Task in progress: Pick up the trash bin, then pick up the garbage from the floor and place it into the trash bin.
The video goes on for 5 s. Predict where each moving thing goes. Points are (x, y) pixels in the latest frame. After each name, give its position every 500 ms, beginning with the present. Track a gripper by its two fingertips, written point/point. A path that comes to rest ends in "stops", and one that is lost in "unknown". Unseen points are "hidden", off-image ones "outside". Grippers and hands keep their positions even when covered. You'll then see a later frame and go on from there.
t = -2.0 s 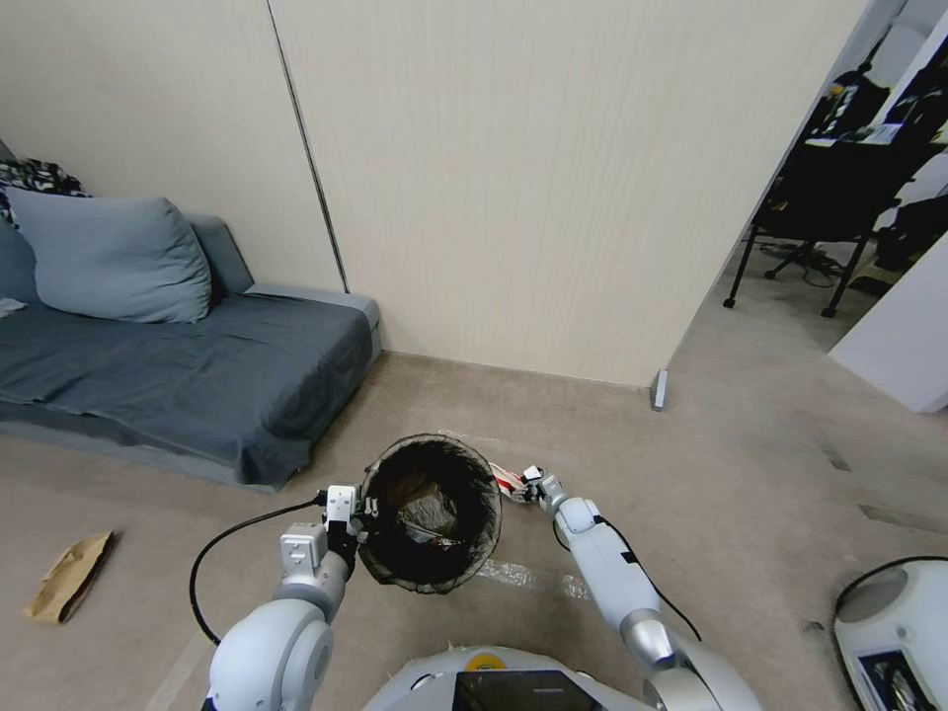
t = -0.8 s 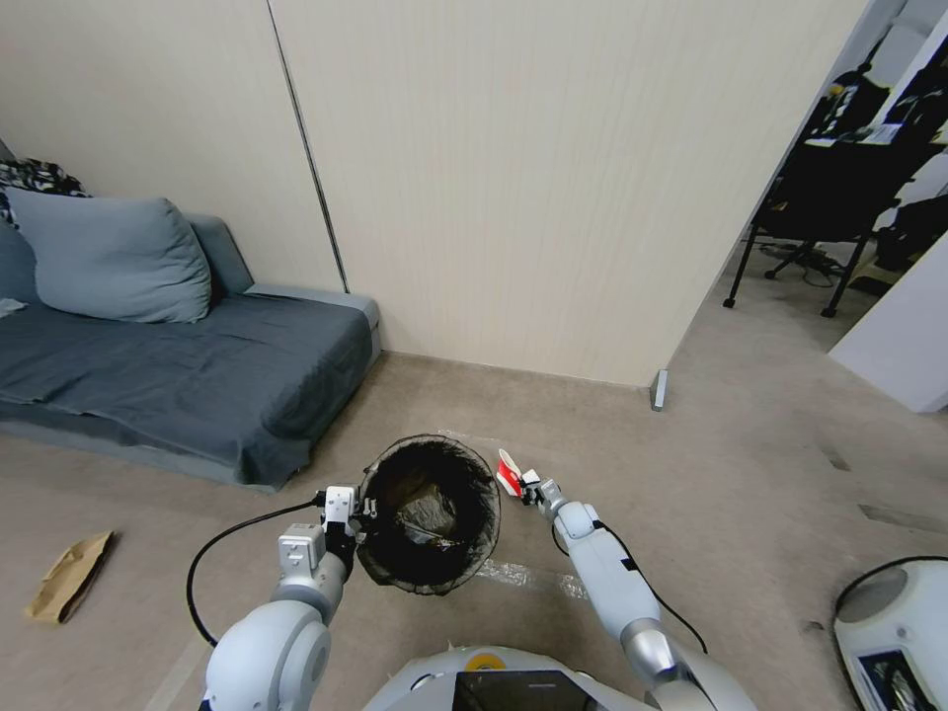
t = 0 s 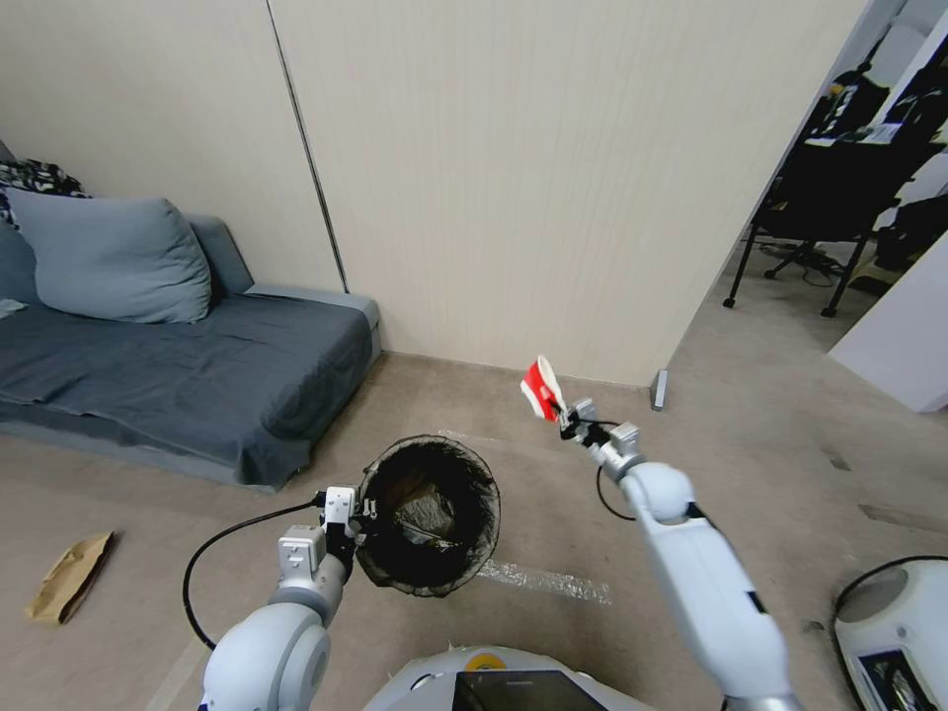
crushed red paper cup: (542, 390) (529, 354) (489, 397) (449, 440) (420, 483) (431, 517) (430, 519) (428, 519) (426, 519) stops
brown paper bag: (71, 578) (71, 578) (71, 578) (71, 578) (71, 578) (71, 578) (71, 578) (71, 578) (72, 577) (76, 574) (90, 563)
robot's right gripper: (549, 398)/(549, 398) (523, 373)/(523, 373) (444, 435)/(444, 435) (427, 478)/(427, 478) (433, 475)/(422, 492) (446, 463)/(415, 510) (489, 401)/(440, 443) (587, 393)/(531, 408) (650, 450)/(592, 454) (676, 481)/(615, 479) (675, 479)/(614, 477)

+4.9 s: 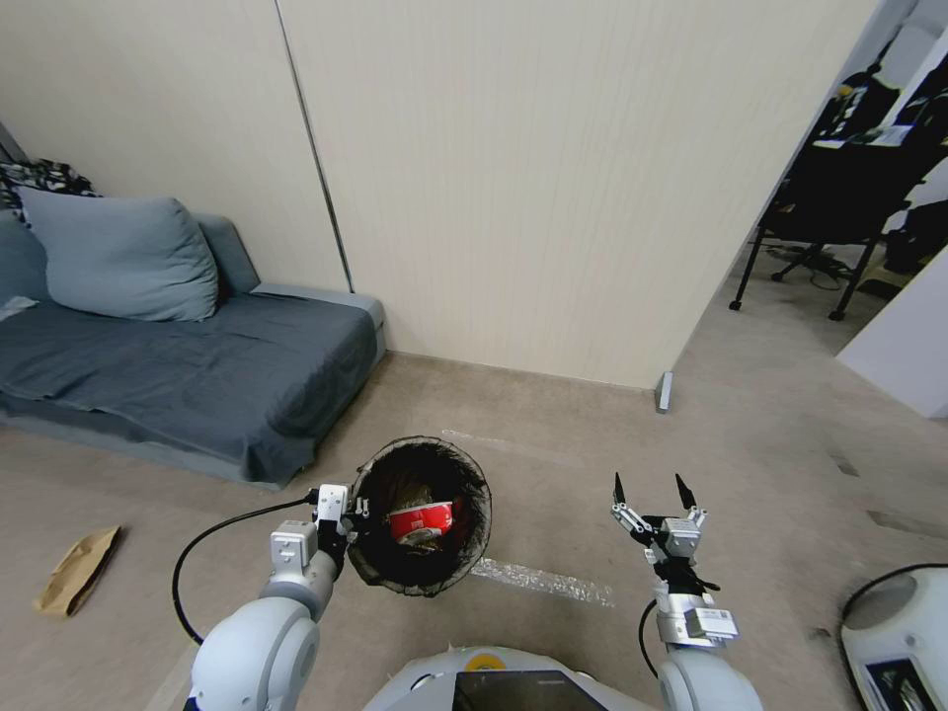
brown paper bag: (78, 572) (135, 529) (190, 492) (243, 460) (299, 433) (354, 413) (404, 400) (458, 394) (509, 394) (527, 396) (528, 402)
plastic bottle with green label: hidden (22, 441) (104, 403) (177, 372) (250, 347) (316, 328) (378, 316) (441, 311) (499, 310) (520, 311) (521, 315)

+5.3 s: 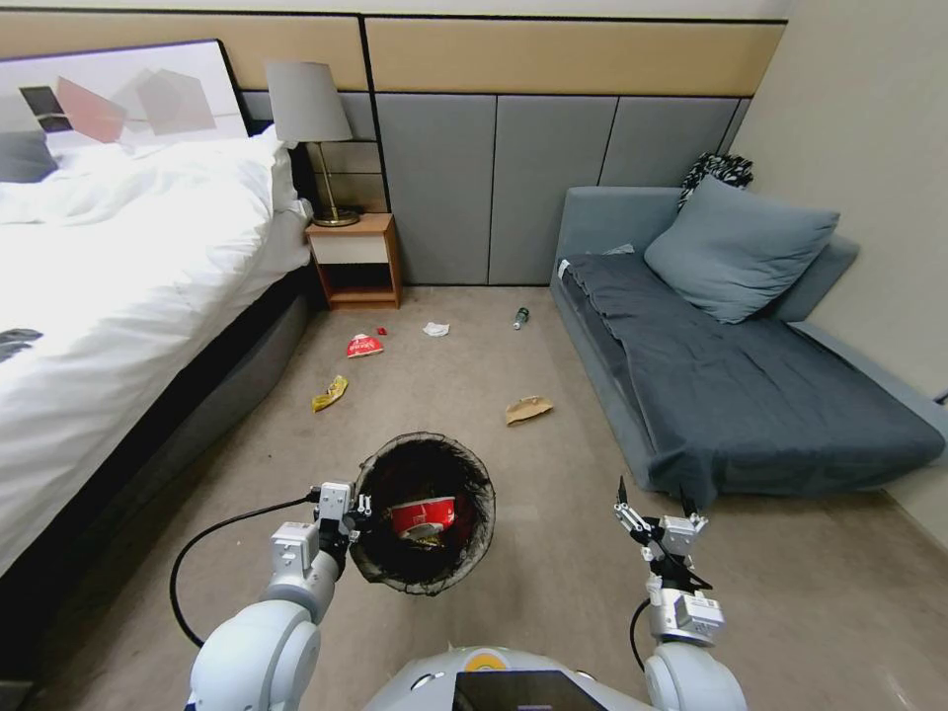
brown paper bag: (529, 409) (532, 427) (537, 453) (544, 481) (549, 509) (551, 517) stops
plastic bottle with green label: (521, 318) (523, 326) (526, 339) (530, 351) (533, 362) stops
robot's right gripper: (678, 487)/(619, 480) (680, 488)/(620, 481) (680, 490)/(621, 482) (678, 490)/(619, 482) (675, 492)/(617, 485) (641, 496)/(593, 487) (605, 494)/(566, 481) (576, 488)/(542, 474) (575, 500)/(542, 484) (562, 512)/(532, 493) (555, 517)/(526, 498)

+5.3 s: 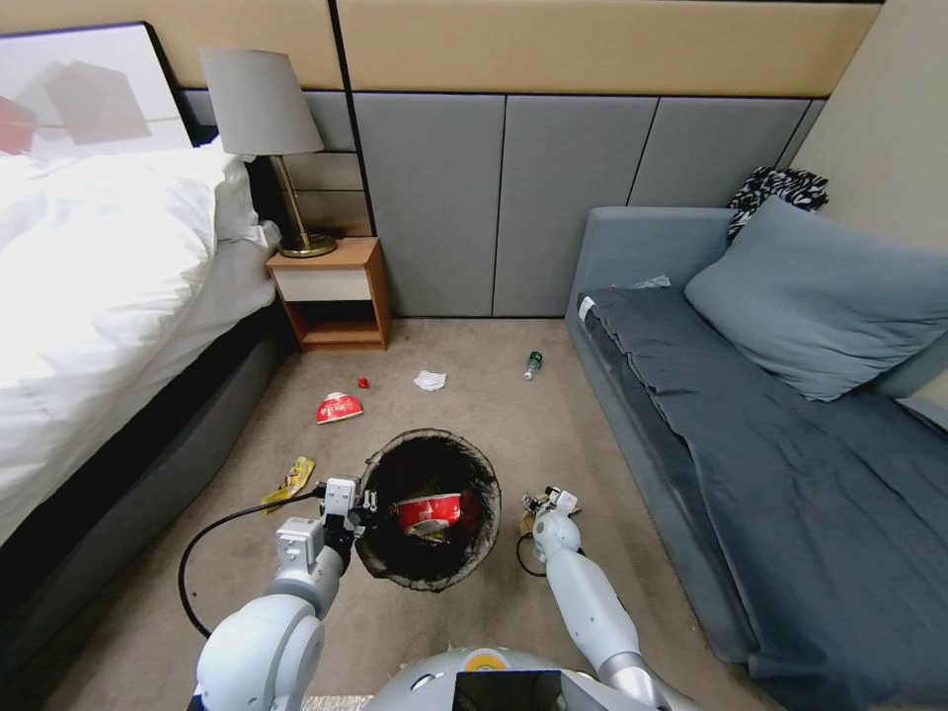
brown paper bag: (551, 517) (550, 517) (549, 517) (569, 482) (575, 435) (536, 426) (478, 438) (431, 492) (425, 511) (430, 518) (436, 524)
robot's right gripper: (552, 516)/(526, 499) (544, 511)/(533, 503) (538, 509)/(538, 509) (558, 480)/(557, 480) (569, 426)/(569, 426) (530, 403)/(529, 403) (461, 438)/(461, 438) (434, 467)/(434, 467) (420, 502)/(414, 506) (433, 493)/(402, 513) (488, 447)/(441, 468)

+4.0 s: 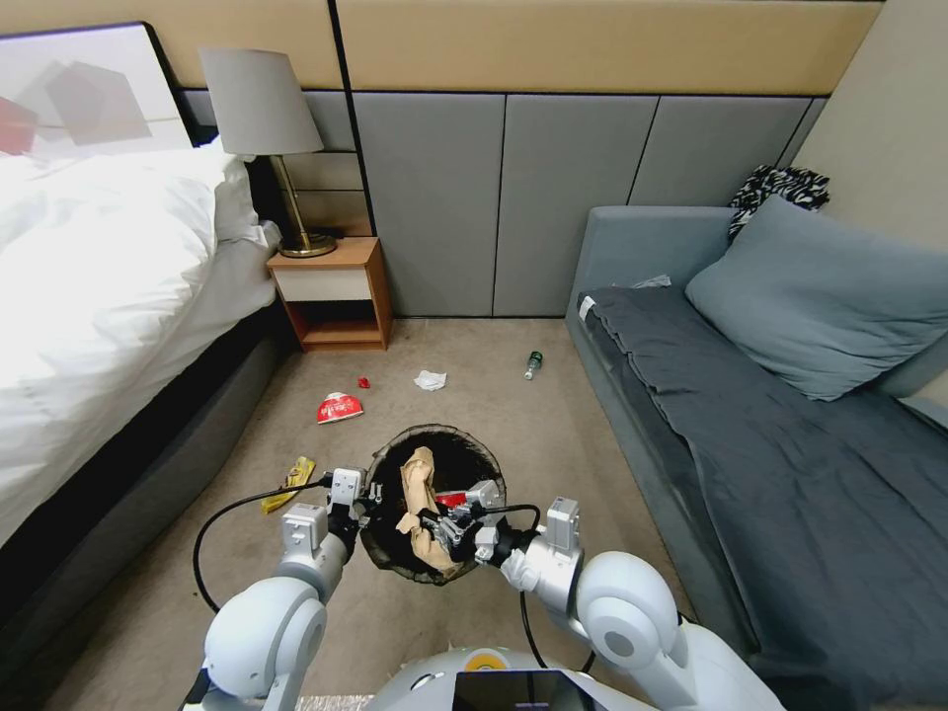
brown paper bag: (425, 511) (430, 518) (436, 524) (436, 526) (432, 526) (427, 529) stops
plastic bottle with green label: (533, 366) (533, 366) (533, 366) (533, 366) (533, 366) (533, 366) (533, 369) (536, 377) (539, 387) (542, 399) (546, 413)
robot's right gripper: (420, 502)/(414, 506) (433, 493)/(402, 513) (488, 447)/(441, 468) (573, 391)/(515, 399) (623, 434)/(565, 440) (646, 473)/(588, 474) (656, 476)/(597, 476) stops

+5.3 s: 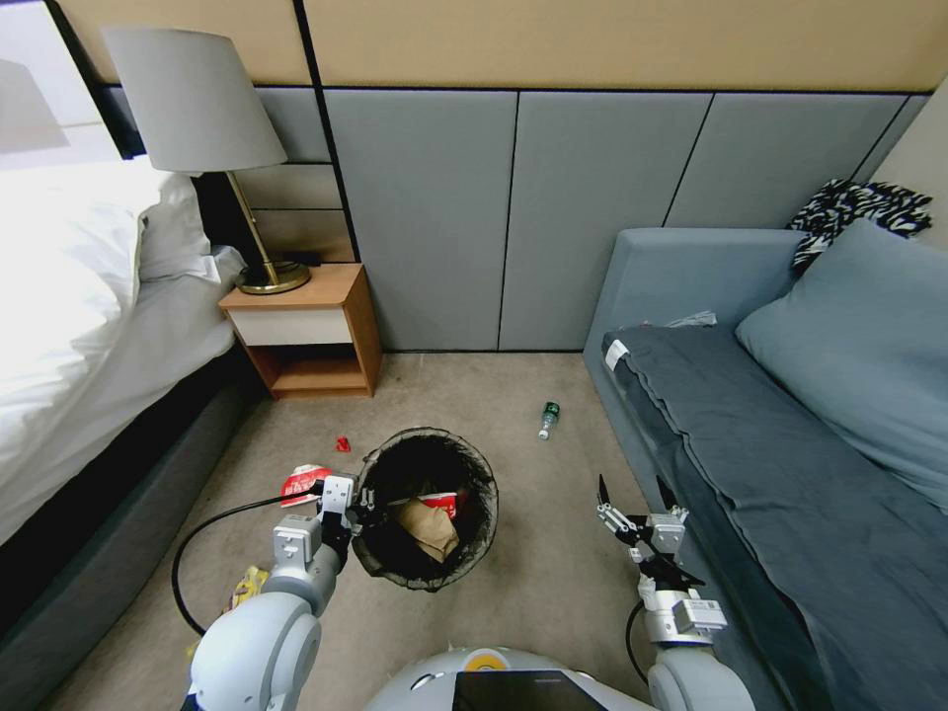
plastic bottle with green label: (548, 421) (553, 439) (558, 457) (564, 481) (572, 508) (580, 542) (584, 554) stops
robot's right gripper: (655, 480)/(598, 479) (656, 480)/(598, 479) (656, 481)/(598, 479) (656, 481)/(599, 479) (657, 481)/(599, 479) (656, 480)/(598, 479) (646, 482)/(594, 478) (623, 492)/(579, 486) (609, 520)/(571, 509) (610, 548)/(573, 532) (605, 550)/(569, 535)

